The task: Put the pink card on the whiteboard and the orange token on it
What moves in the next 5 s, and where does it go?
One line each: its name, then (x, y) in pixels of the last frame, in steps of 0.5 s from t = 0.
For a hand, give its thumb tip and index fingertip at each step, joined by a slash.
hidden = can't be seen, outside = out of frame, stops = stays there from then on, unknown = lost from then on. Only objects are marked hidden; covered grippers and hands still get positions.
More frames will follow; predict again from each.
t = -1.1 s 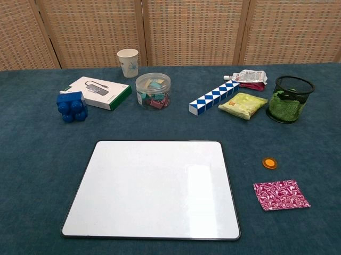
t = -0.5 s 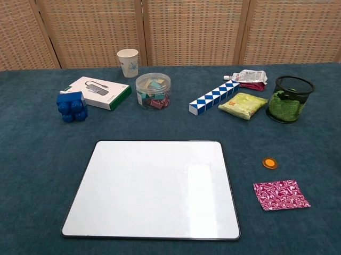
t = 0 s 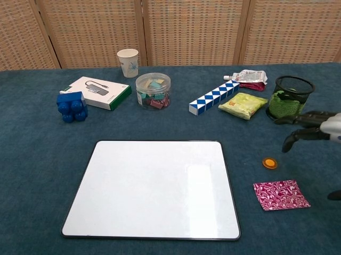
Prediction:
pink patterned card: (281, 195) (281, 195) (281, 195) (269, 189) (249, 179) (200, 167) (166, 167) (164, 174) stops
five-fingered robot hand: (329, 197)/(285, 151) (309, 209)/(270, 169) (301, 213)/(268, 177) (286, 208)/(258, 174) (266, 197)/(243, 165) (213, 184)/(197, 154) (182, 173)/(165, 141) (209, 156)/(180, 113) (255, 152)/(242, 137) (270, 168)/(256, 152) (275, 171)/(261, 156)

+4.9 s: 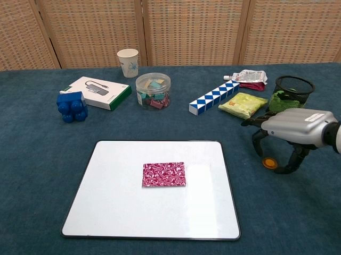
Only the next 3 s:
round orange token: (270, 163) (270, 163) (269, 162) (210, 141) (160, 166) (161, 169) (164, 171)
five-fingered robot hand: (275, 171)/(261, 155) (272, 171)/(263, 158) (271, 169)/(264, 157) (213, 150)/(204, 137) (164, 175)/(155, 161) (165, 175)/(152, 159) (171, 173)/(133, 140)

